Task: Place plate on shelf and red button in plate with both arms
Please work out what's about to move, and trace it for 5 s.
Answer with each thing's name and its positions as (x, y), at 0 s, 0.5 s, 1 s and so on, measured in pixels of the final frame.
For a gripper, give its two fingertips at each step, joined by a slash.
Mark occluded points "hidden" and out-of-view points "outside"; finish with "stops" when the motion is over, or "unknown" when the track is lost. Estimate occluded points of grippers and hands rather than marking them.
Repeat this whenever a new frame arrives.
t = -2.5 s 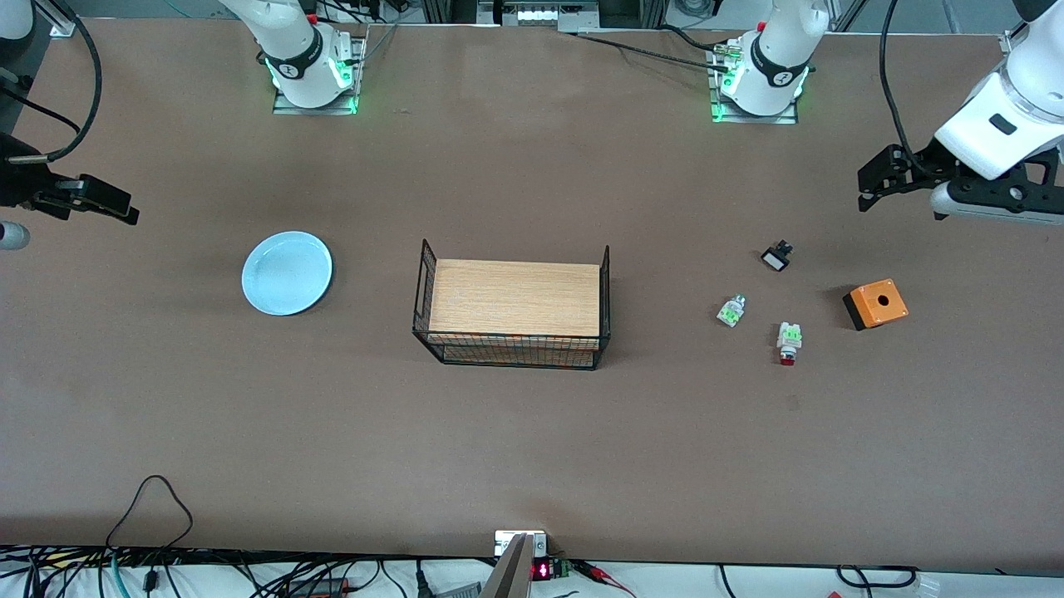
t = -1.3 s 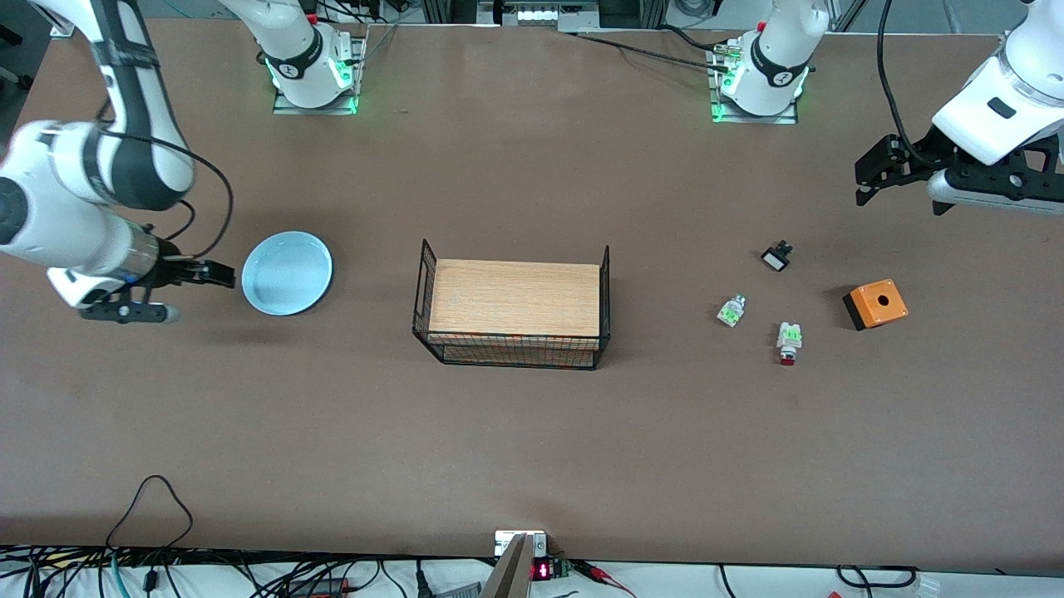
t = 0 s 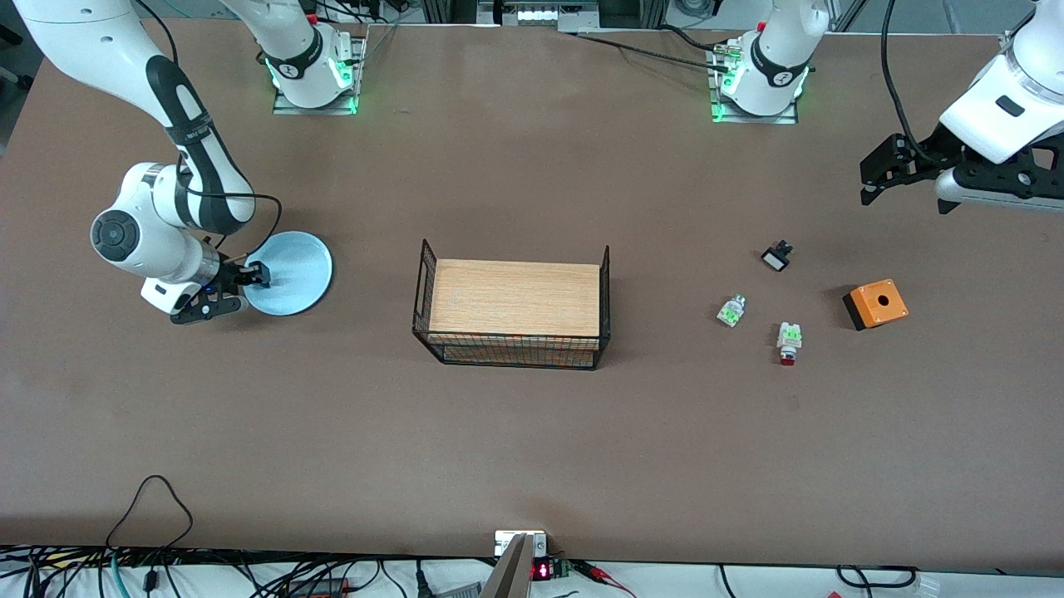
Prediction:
light blue plate: (286, 272) (286, 272) (283, 266) (308, 260) (373, 258) (438, 257) (492, 263) (516, 279) (513, 288) (515, 291) (522, 287)
robot's left gripper: (865, 200)/(936, 208) (869, 201)/(939, 209) (869, 202)/(940, 209) (871, 202)/(942, 209) (875, 207)/(945, 213) (879, 221)/(949, 226) (872, 224)/(940, 231) (862, 229)/(929, 236) (844, 230)/(911, 239) (822, 224)/(890, 237) (822, 224)/(890, 237)
robot's right gripper: (234, 290)/(264, 283) (245, 285)/(247, 285) (238, 272)/(239, 272) (217, 239)/(219, 239) (280, 210)/(281, 210) (392, 192)/(393, 193) (454, 227)/(455, 228) (479, 240)/(480, 241) (477, 253)/(478, 254) (476, 255)/(477, 256) (432, 254)/(453, 281)

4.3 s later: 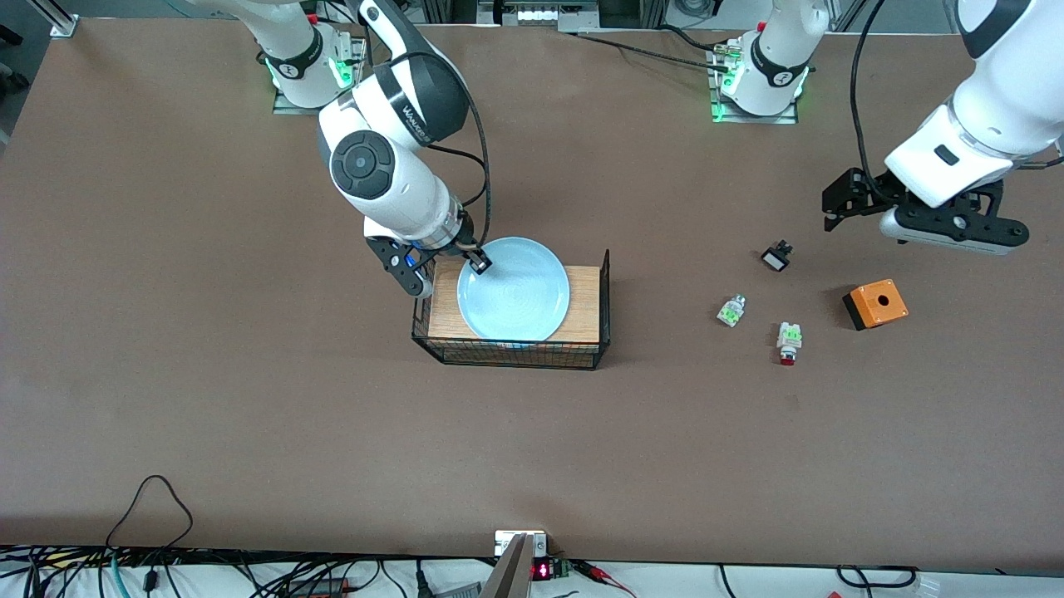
red push button: (790, 342) (790, 342) (790, 342) (790, 342) (790, 342) (790, 342) (790, 342) (790, 342) (784, 337) (773, 327) (763, 318)
robot's left gripper: (827, 226)/(894, 238) (822, 224)/(890, 237) (821, 221)/(888, 233) (812, 223)/(875, 235) (791, 258)/(845, 268) (807, 309)/(852, 314) (787, 334)/(831, 346) (774, 338)/(815, 349) (781, 340)/(800, 345) (786, 342)/(805, 347) (782, 328)/(802, 334)
robot's right gripper: (477, 255)/(478, 256) (451, 260)/(465, 276) (391, 232)/(425, 271) (257, 229)/(305, 260) (88, 254)/(152, 265) (54, 241)/(116, 250) (67, 233)/(129, 242) (75, 236)/(138, 244) (73, 221)/(136, 227) stops

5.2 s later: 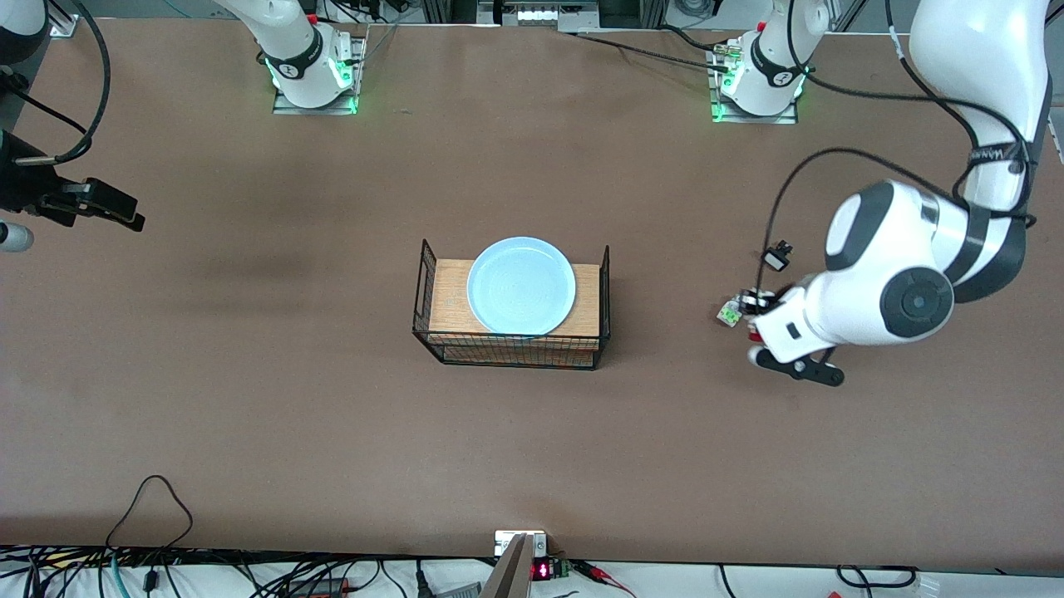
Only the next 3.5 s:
red push button: (758, 314) hidden hidden hidden hidden hidden (530, 269) (530, 269)
robot's left gripper: (742, 308)/(764, 313) (607, 248)/(630, 252) (532, 252)/(555, 254) (525, 253)/(547, 254) (516, 256)/(538, 258) (505, 266)/(549, 269) (586, 282)/(642, 278) (747, 279)/(813, 286)

